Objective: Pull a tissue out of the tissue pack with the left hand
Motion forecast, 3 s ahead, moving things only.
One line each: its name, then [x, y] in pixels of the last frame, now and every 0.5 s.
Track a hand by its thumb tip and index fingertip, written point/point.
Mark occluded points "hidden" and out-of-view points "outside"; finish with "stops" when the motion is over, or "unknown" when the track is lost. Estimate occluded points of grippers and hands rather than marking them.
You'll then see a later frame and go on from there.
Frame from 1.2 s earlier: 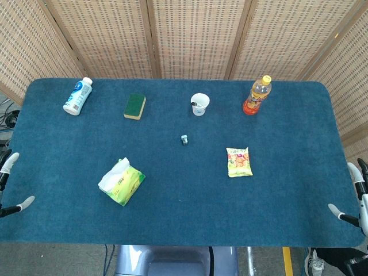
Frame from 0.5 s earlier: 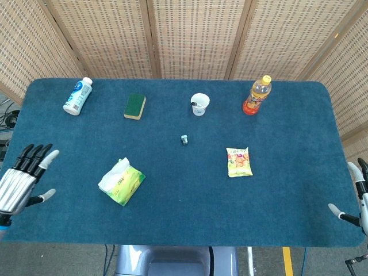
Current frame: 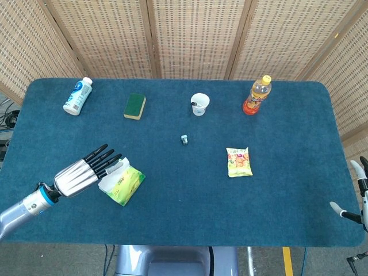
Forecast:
white tissue sheet: [114, 175] [114, 175] [115, 168] [108, 146] [94, 130] [91, 150] [87, 155]
left robot hand: [108, 178]/[122, 164] [121, 183]/[139, 179] [119, 172]/[128, 170] [101, 147]/[104, 143] [79, 128]/[82, 122] [73, 150]/[73, 131] [57, 167]/[55, 125]

